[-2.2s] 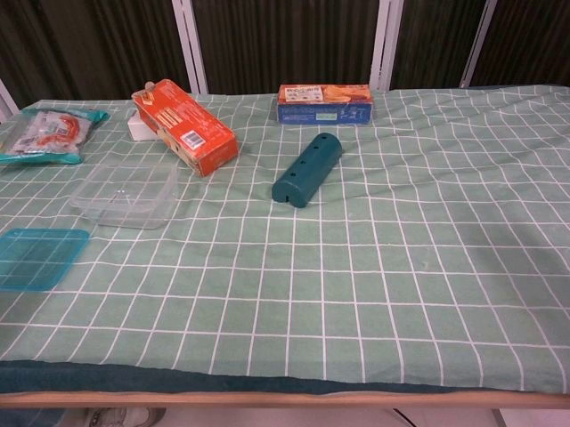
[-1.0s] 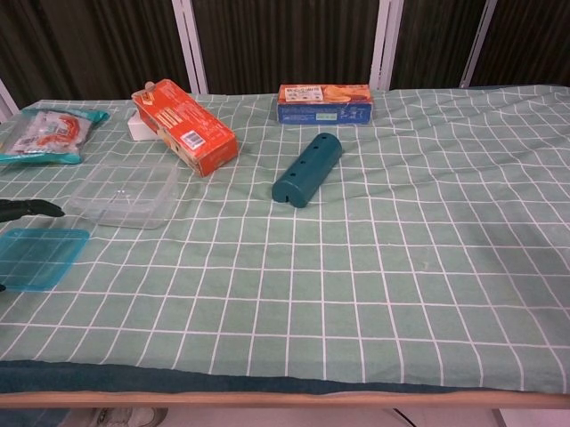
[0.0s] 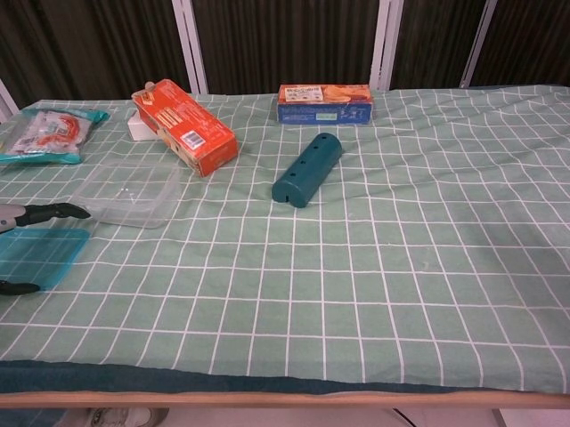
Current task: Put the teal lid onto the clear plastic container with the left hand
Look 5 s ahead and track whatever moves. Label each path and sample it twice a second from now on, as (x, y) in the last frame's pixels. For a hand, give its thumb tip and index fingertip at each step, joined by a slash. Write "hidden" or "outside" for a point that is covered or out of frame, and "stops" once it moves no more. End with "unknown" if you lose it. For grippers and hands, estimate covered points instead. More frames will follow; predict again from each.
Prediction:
teal lid: (28, 259) (26, 255) (23, 257) (20, 259) (10, 238) (30, 191) (94, 164) (126, 165) (129, 171) (127, 173) (123, 179)
left robot hand: (40, 288)/(91, 216) (41, 286)/(88, 219) (39, 287)/(86, 217) (37, 289)/(84, 215) (21, 271)/(73, 194) (37, 229)/(96, 152) (107, 200)/(165, 133) (143, 194)/(193, 133) (148, 199)/(195, 140) (147, 201)/(192, 142) (141, 205)/(189, 148)

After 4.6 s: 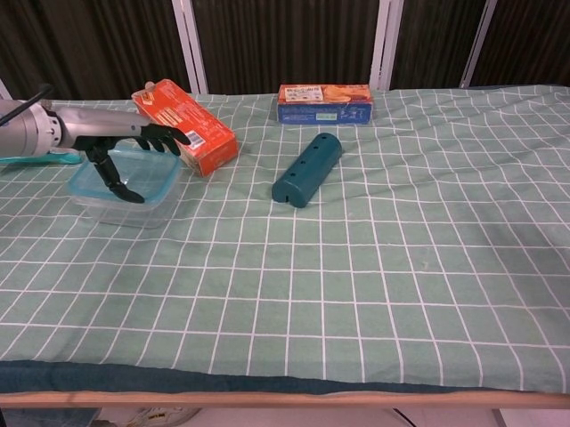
left robot hand: (144, 201)/(191, 144) (141, 206)/(189, 149) (142, 210)/(191, 155) (140, 210)/(187, 155) (138, 209)/(183, 154) (133, 201)/(179, 144) (121, 191)/(166, 127) (98, 207)/(142, 144) (96, 208)/(137, 147) stops

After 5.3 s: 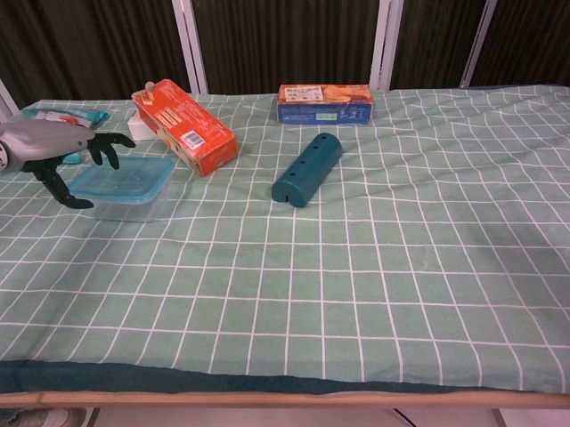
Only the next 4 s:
left robot hand: (94, 206)/(135, 146) (92, 204)/(134, 143) (86, 201)/(130, 137) (69, 221)/(116, 154) (69, 225)/(117, 158) (68, 228)/(116, 161) stops

